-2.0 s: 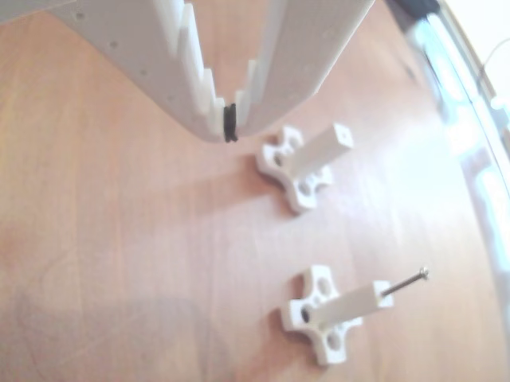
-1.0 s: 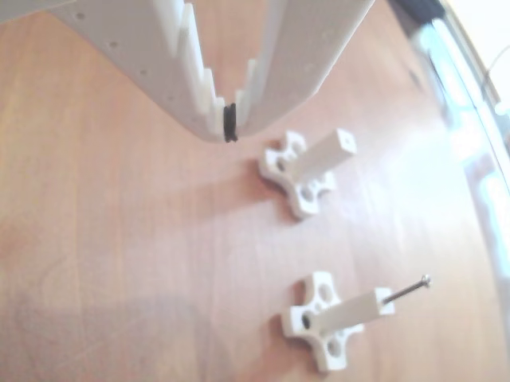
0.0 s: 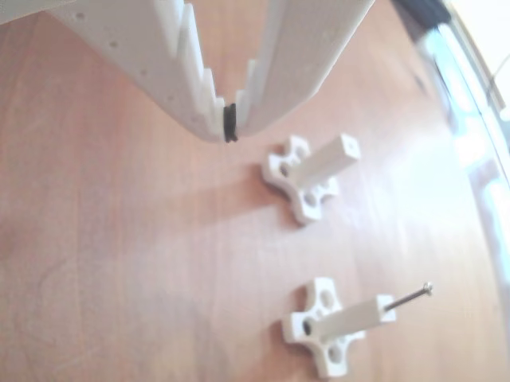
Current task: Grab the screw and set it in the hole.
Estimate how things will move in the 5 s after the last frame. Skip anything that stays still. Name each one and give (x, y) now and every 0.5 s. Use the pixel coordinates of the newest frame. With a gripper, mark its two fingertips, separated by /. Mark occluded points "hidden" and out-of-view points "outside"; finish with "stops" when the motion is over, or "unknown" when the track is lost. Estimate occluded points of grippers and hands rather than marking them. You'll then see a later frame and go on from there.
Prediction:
silver screw: (410, 298) (414, 274) (379, 257) (335, 241) (275, 210) (258, 193) (255, 186) (253, 181) (249, 177) (245, 173) (244, 167)
white gripper: (227, 135)/(234, 134) (227, 135)/(234, 134) (228, 137)/(237, 136) (229, 139)/(239, 139) (229, 138)/(256, 139) (229, 137)/(271, 138) (229, 137)/(276, 139) (229, 138)/(279, 139) (229, 137)/(281, 139) stops

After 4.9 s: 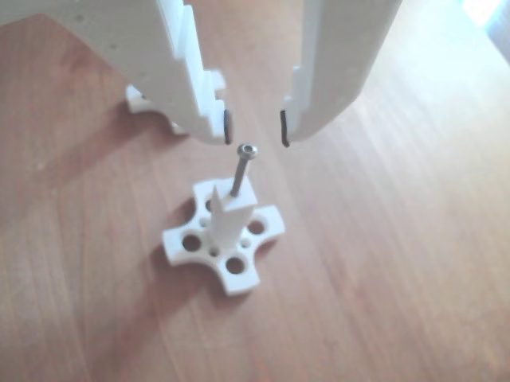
silver screw: (242, 169) (249, 159) (253, 150) (257, 141) (259, 134) (254, 134) (247, 134) (238, 133) stops
white gripper: (229, 136)/(285, 138) (229, 136)/(285, 138) (229, 136)/(284, 138) (229, 136)/(283, 138) (229, 135)/(280, 138) (229, 135)/(272, 138) (229, 136)/(261, 137) (229, 137)/(247, 137) (229, 137)/(241, 137) stops

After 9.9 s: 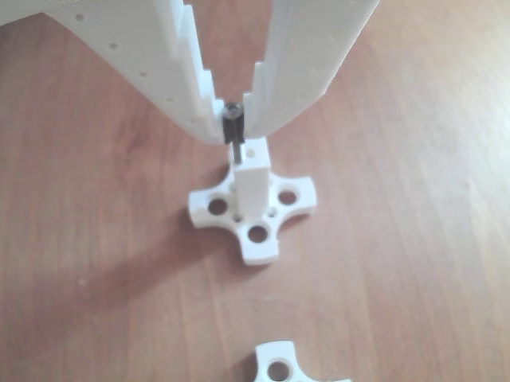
silver screw: (236, 133) (236, 133) (236, 132) (237, 132) (239, 132) (245, 133) (252, 134) (278, 138) (310, 152) (297, 178) (314, 172)
white gripper: (229, 136)/(241, 136) (229, 136)/(241, 136) (229, 136)/(241, 136) (229, 136)/(242, 136) (229, 136)/(246, 136) (229, 136)/(260, 137) (229, 136)/(288, 137) (229, 136)/(338, 137) (229, 137)/(377, 136) (229, 137)/(355, 137) (228, 136)/(274, 136)

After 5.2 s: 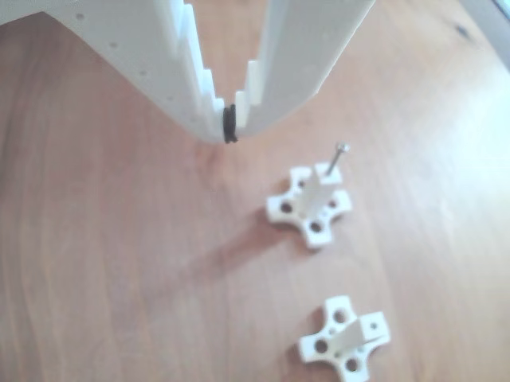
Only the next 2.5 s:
silver screw: (336, 160) (355, 103) (398, 72) (341, 97) (323, 98) (323, 98)

